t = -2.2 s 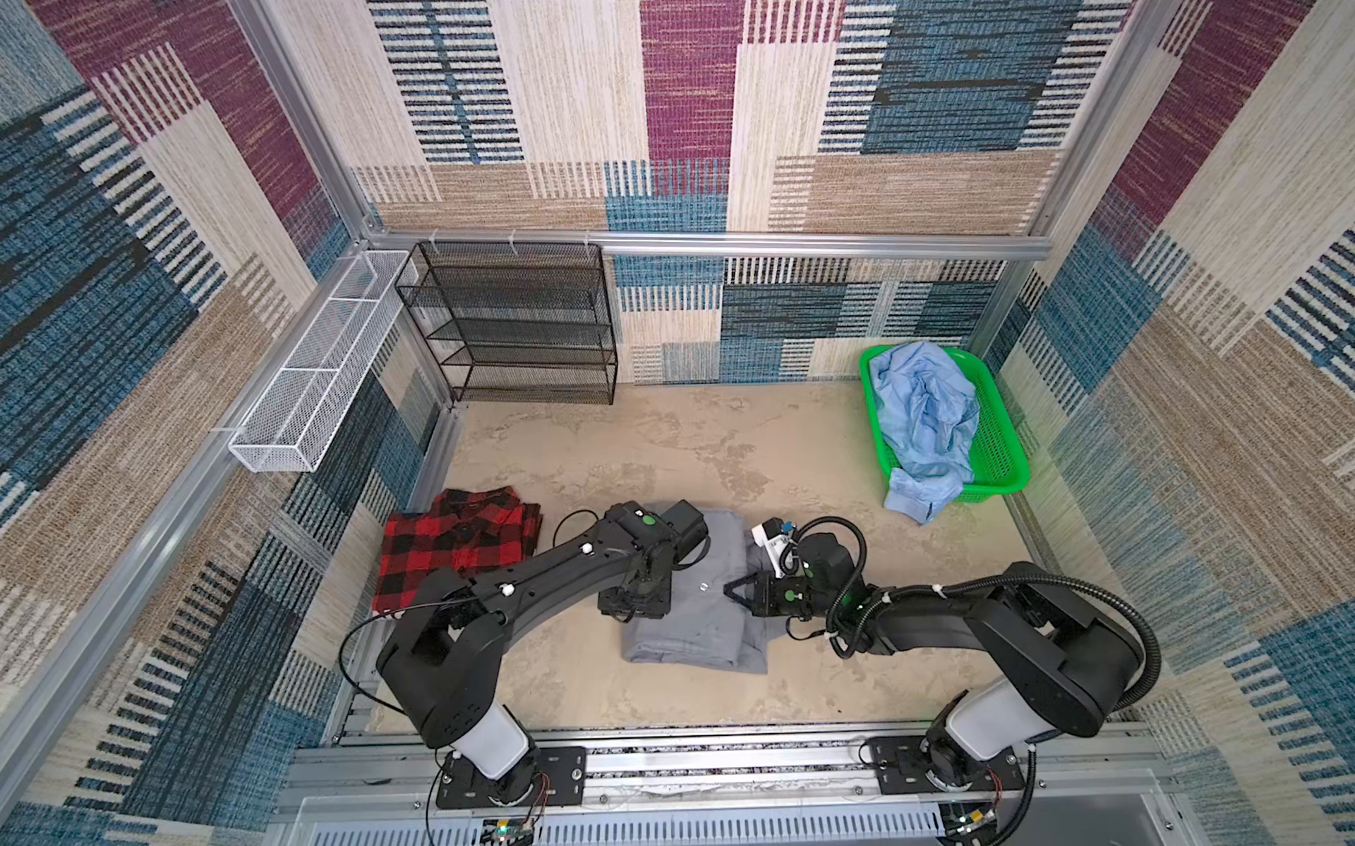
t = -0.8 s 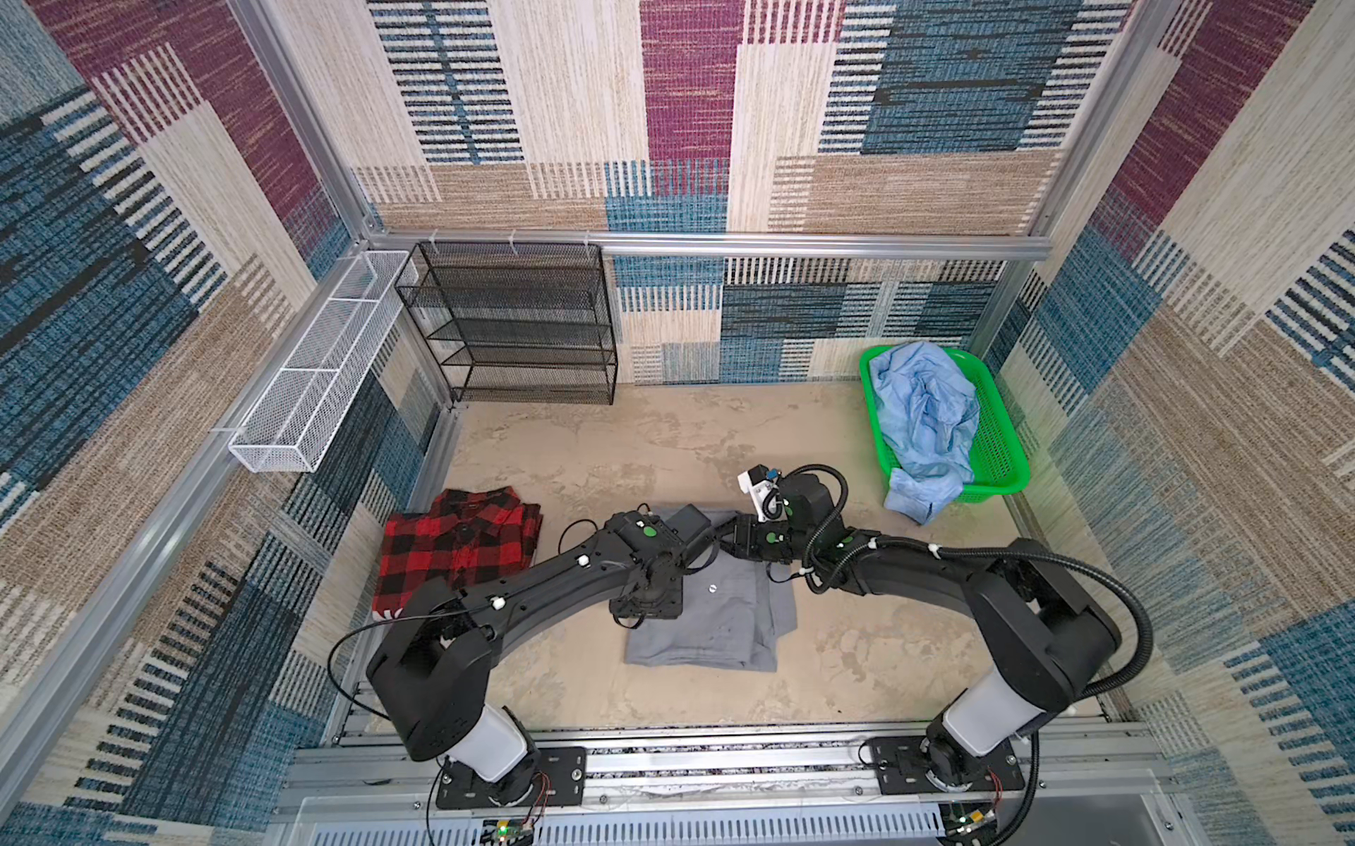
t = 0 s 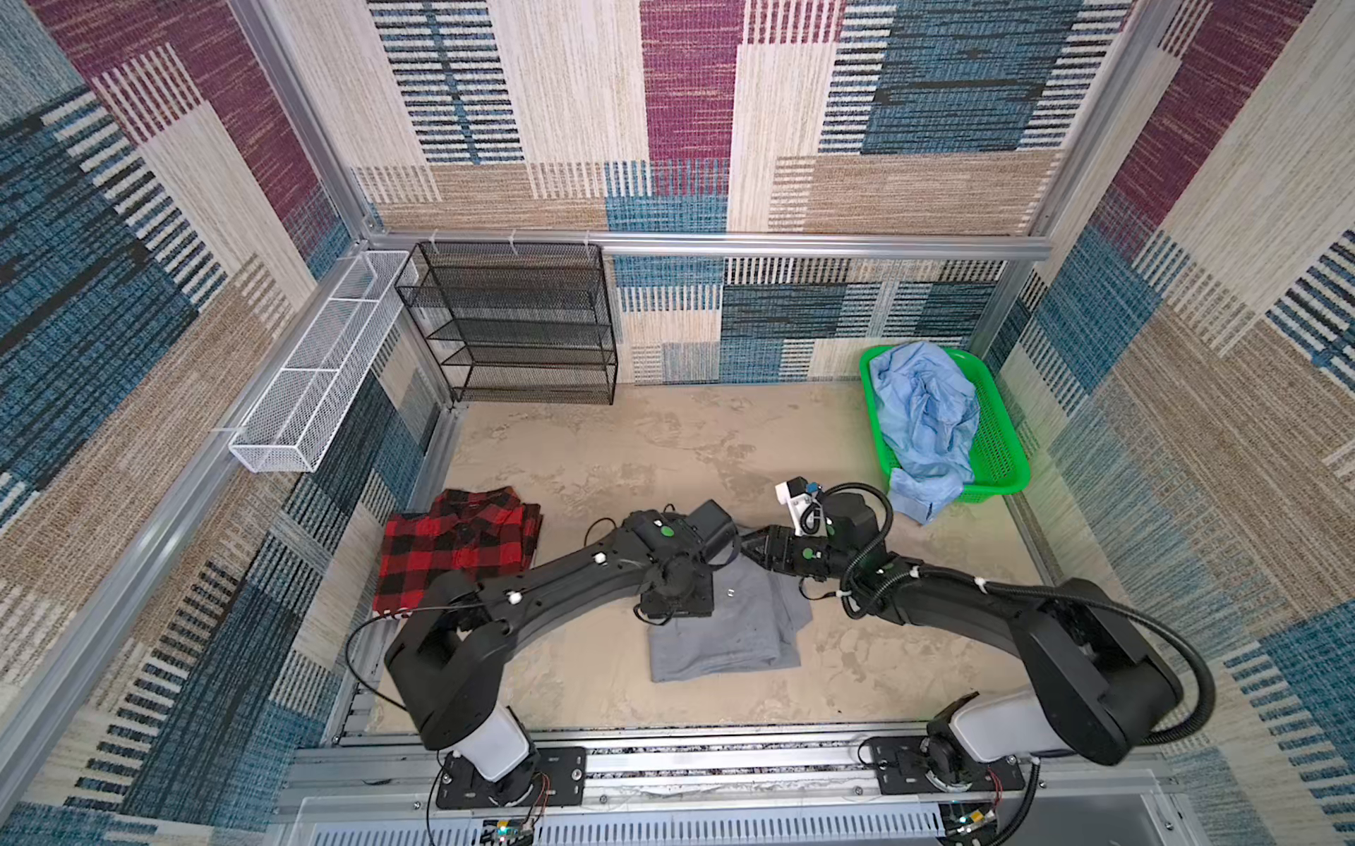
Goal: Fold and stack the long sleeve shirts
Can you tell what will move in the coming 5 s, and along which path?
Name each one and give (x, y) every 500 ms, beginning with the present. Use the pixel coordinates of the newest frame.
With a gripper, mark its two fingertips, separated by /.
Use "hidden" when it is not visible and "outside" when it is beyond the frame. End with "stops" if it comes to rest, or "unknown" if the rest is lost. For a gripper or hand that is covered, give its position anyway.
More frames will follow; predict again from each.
robot's left gripper: (670, 608)/(700, 606) (662, 546)/(691, 541) (655, 563)/(682, 560) (663, 557)/(693, 553) (683, 615)/(712, 612) (682, 623)/(711, 618) (676, 613)/(707, 608) (681, 624)/(712, 620) (681, 629)/(712, 627) (681, 629)/(712, 628) (688, 623)/(720, 620)
robot's right gripper: (734, 544)/(747, 548) (743, 605)/(757, 608) (753, 622)/(769, 627) (769, 563)/(795, 567) (728, 546)/(744, 550) (719, 550)/(735, 557) (772, 541)/(805, 547) (774, 571)/(806, 575) (757, 587)/(777, 589) (743, 587)/(757, 590) (749, 582)/(752, 582)

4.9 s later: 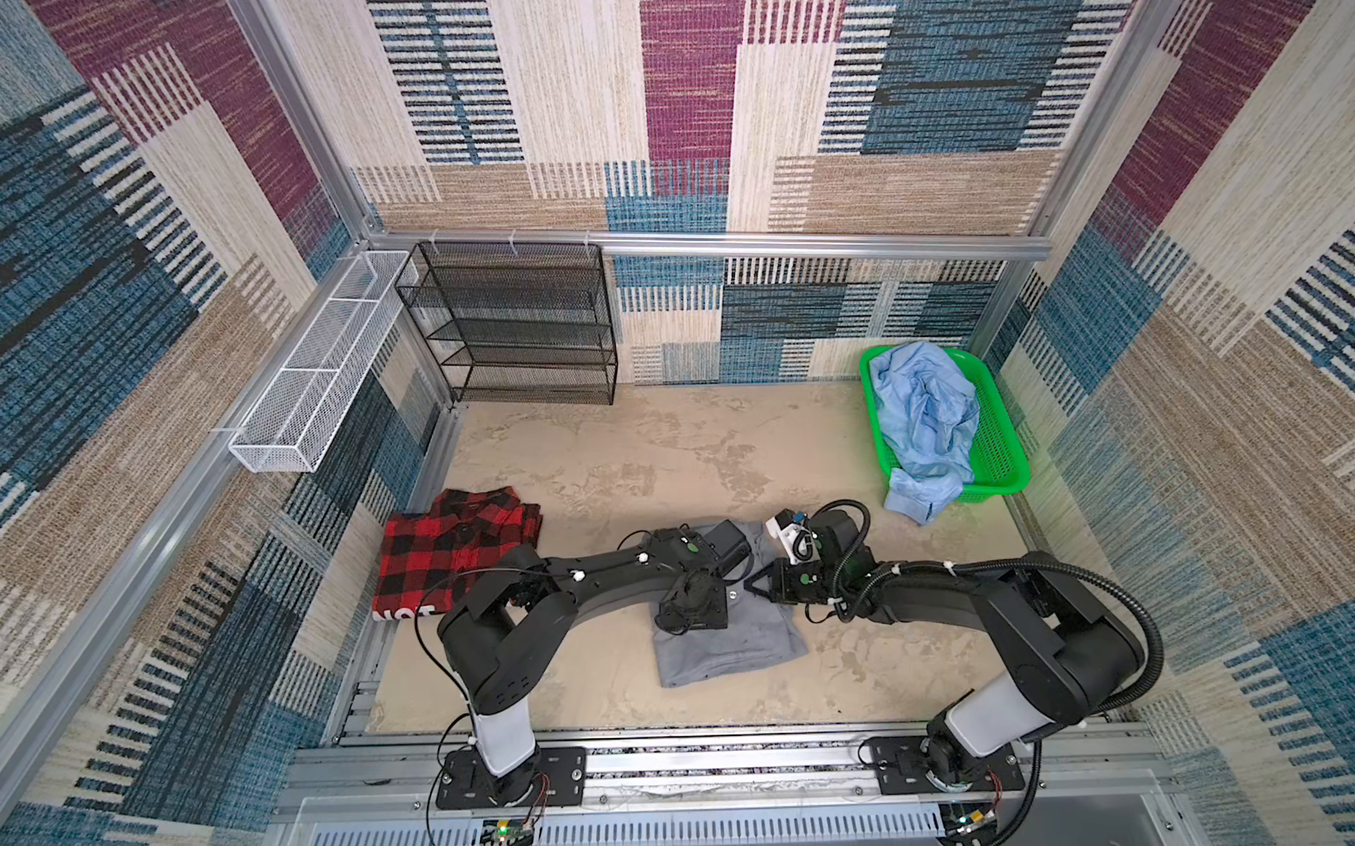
grey long sleeve shirt: (726, 603) (743, 575) (817, 546) (813, 547) (741, 578) (697, 595) stops
robot's left gripper: (686, 625)/(717, 624) (666, 562)/(703, 552) (576, 559)/(627, 547) (542, 580)/(596, 570) (525, 579)/(578, 569) (514, 570)/(566, 556) (542, 582)/(589, 569) (546, 593)/(591, 579) (544, 595)/(588, 580) (549, 607)/(591, 591) (554, 611)/(596, 595)
robot's right gripper: (747, 584)/(748, 585) (770, 562)/(773, 563) (819, 523)/(823, 523) (790, 520)/(794, 518) (681, 579)/(686, 574) (614, 639)/(647, 602) (709, 569)/(747, 551) (699, 572)/(732, 558) (703, 570)/(733, 561) (686, 562)/(715, 551) (777, 578)/(810, 577)

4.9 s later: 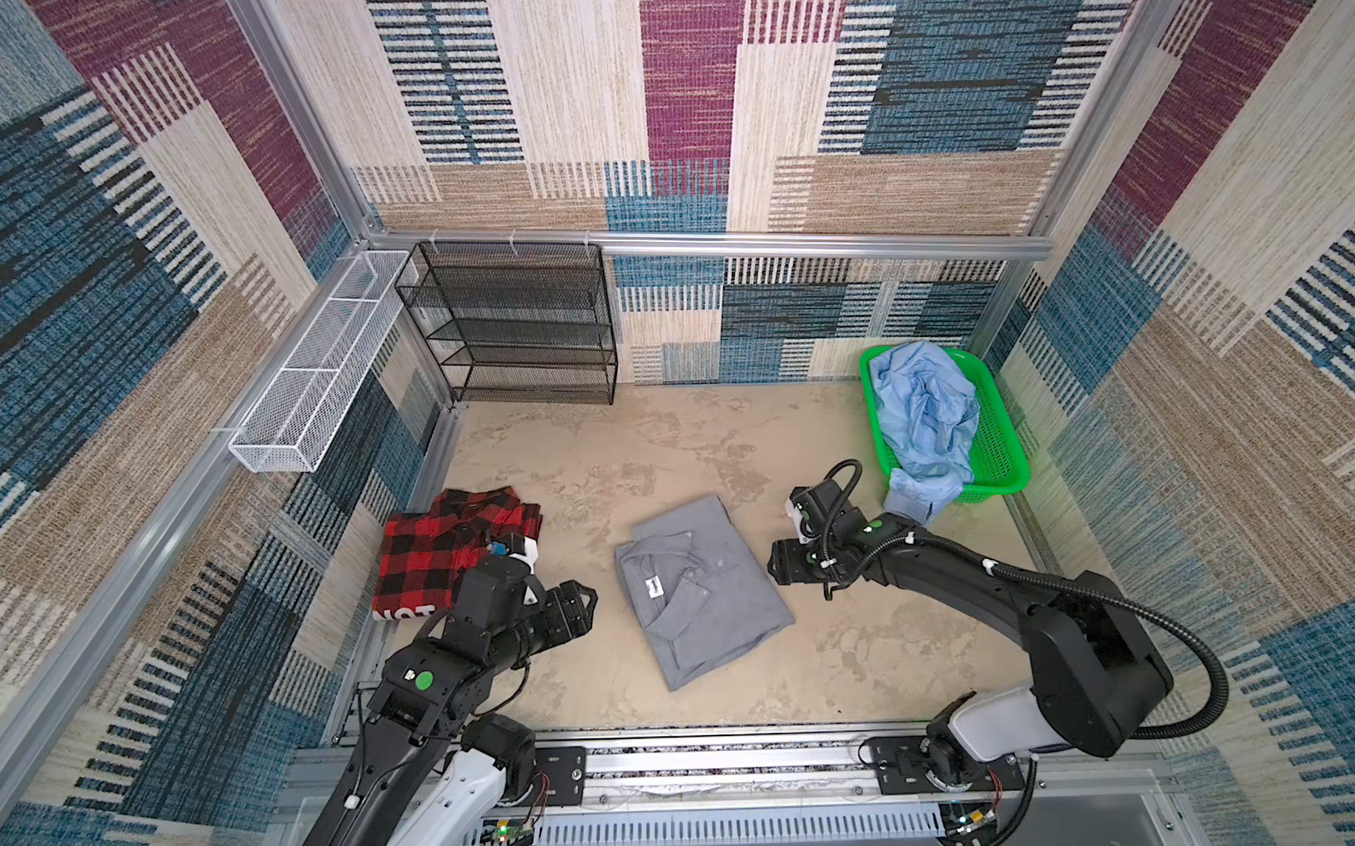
grey long sleeve shirt: (701, 590) (667, 599) (646, 607) (646, 607) (635, 605) (629, 605) (629, 605) (627, 607) (614, 587) (602, 566) (550, 549)
robot's left gripper: (554, 611)/(596, 595) (545, 606)/(588, 588) (528, 619)/(576, 597) (547, 649)/(590, 624) (543, 657)/(583, 630) (541, 673)/(578, 643) (546, 691)/(590, 649) (570, 686)/(601, 653) (595, 657)/(597, 655) (584, 600)/(588, 597) (503, 538)/(508, 535)
robot's right gripper: (770, 568)/(803, 567) (734, 643)/(766, 635) (623, 695)/(661, 675) (698, 575)/(727, 563) (673, 558)/(674, 557) (662, 563)/(686, 546) (666, 568)/(692, 550) (661, 575)/(681, 560) (660, 603)/(670, 594) (656, 596)/(659, 595) (569, 541)/(571, 540)

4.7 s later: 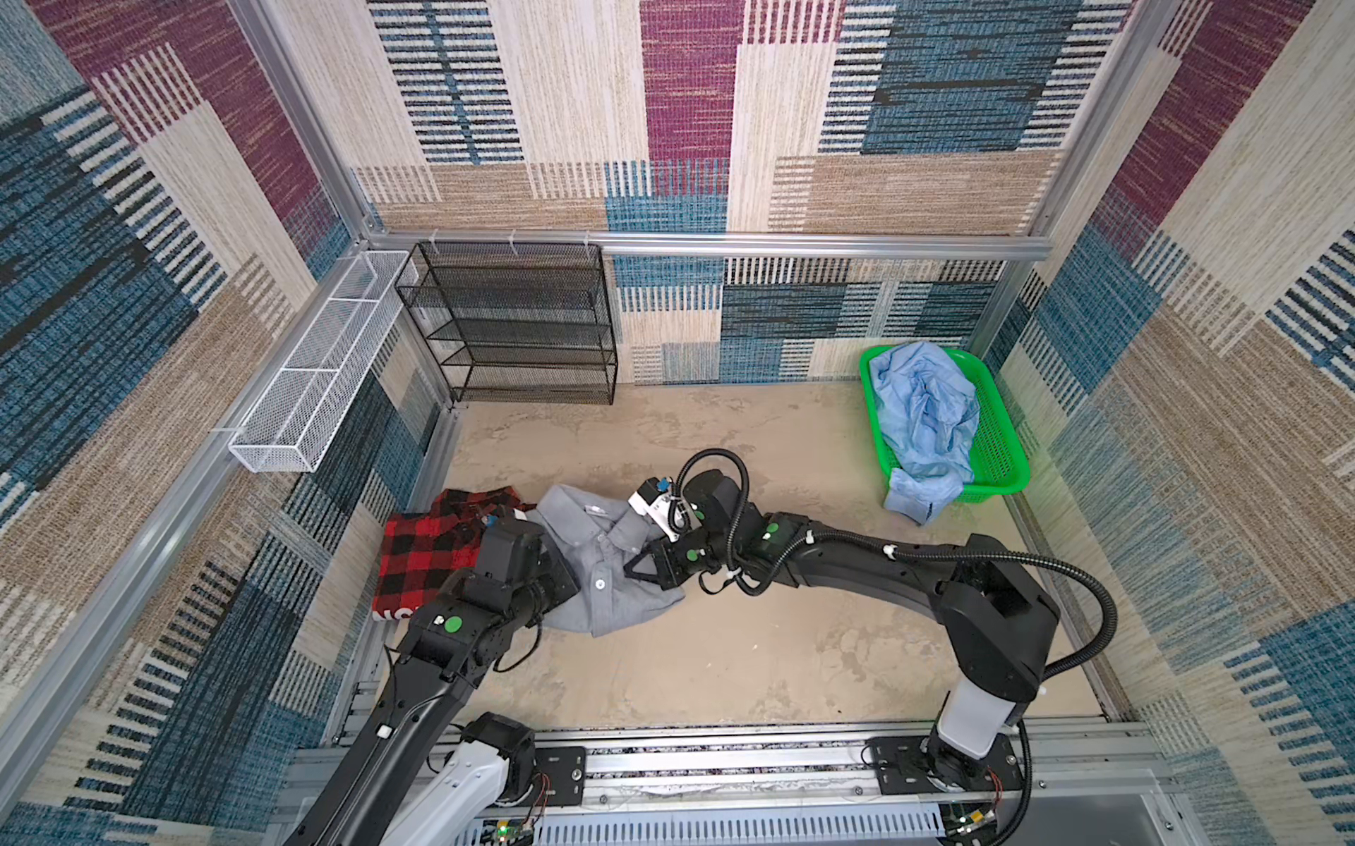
grey long sleeve shirt: (597, 558) (518, 543) (455, 532) (454, 537) (452, 542) stops
robot's left gripper: (564, 570)/(569, 567) (455, 550)/(460, 547) (430, 524)/(436, 521) (430, 522)/(436, 520) (391, 502)/(421, 486) (387, 519)/(428, 488) (401, 527)/(446, 495) (391, 553)/(440, 514) (384, 567)/(434, 524) (436, 537)/(496, 504) (485, 550)/(538, 527)
robot's right gripper: (624, 572)/(626, 570) (528, 536)/(531, 535) (475, 541)/(478, 540) (475, 546)/(478, 545) (481, 549)/(484, 549) (475, 550)/(499, 542) (496, 494)/(539, 485) (472, 527)/(478, 524) (500, 569)/(511, 566) (515, 508)/(555, 481) (824, 457)/(884, 452)

